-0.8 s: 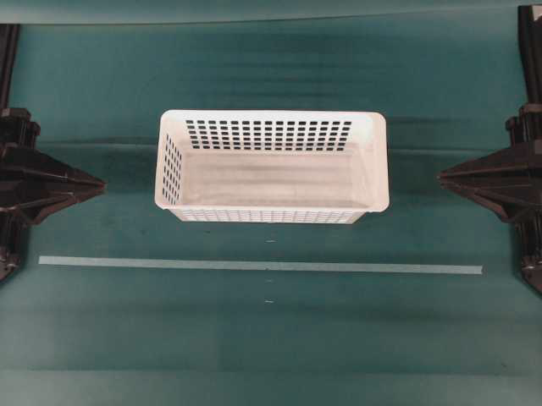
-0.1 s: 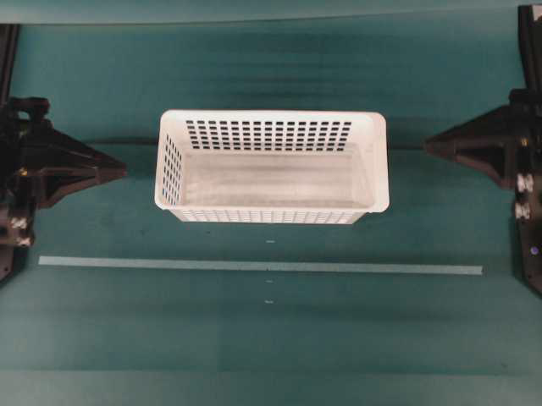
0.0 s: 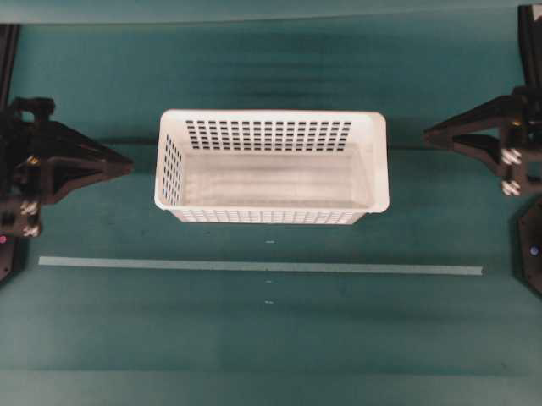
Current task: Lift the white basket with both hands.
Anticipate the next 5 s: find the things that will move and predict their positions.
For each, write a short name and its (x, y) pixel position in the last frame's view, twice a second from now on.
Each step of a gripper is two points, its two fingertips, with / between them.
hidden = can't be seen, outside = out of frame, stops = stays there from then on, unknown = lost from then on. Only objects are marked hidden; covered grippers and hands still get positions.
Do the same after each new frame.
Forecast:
robot's left gripper: (133, 165)/(133, 165) (142, 124)/(142, 124) (154, 143)/(154, 143) (147, 149)/(156, 148) (132, 152)/(180, 149) (149, 162)/(198, 161) (165, 174)/(213, 174) (168, 175)/(214, 175) (190, 175)/(193, 175) (189, 175)/(192, 175) (188, 171)/(189, 171)
robot's right gripper: (425, 137)/(425, 137) (413, 134)/(414, 134) (410, 147)/(412, 147) (390, 145)/(403, 144) (363, 154)/(415, 149) (350, 152)/(400, 153) (340, 166)/(388, 169) (338, 169)/(384, 172) (354, 173)/(363, 174) (354, 173)/(363, 174) (355, 169)/(364, 169)

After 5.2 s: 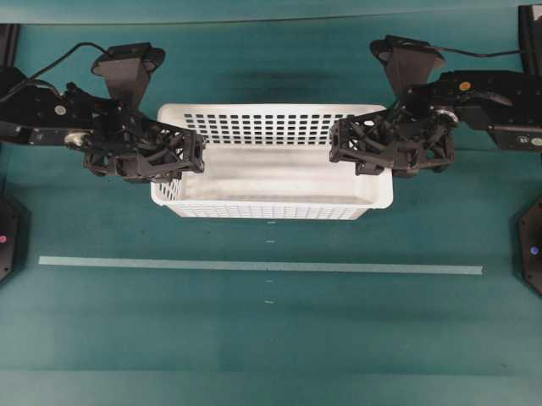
white perforated plastic basket: (272, 160) (274, 175) (272, 205) (269, 237) (270, 242) (270, 247) (270, 251) stops
robot's left gripper: (189, 170)/(191, 170) (190, 185)/(191, 185) (188, 216)/(190, 216) (184, 245)/(186, 246) (182, 258)/(184, 258) (184, 261)/(186, 261) (185, 262)/(187, 262) (181, 263)/(197, 266) (169, 260)/(211, 267) (168, 250)/(212, 256) (143, 230)/(181, 234)
robot's right gripper: (357, 170)/(366, 170) (360, 186)/(369, 186) (358, 217)/(367, 217) (356, 252)/(365, 252) (356, 261)/(365, 260) (356, 262)/(365, 262) (357, 265)/(366, 264) (356, 263)/(365, 263) (334, 265)/(387, 259) (349, 255)/(403, 250) (359, 224)/(407, 221)

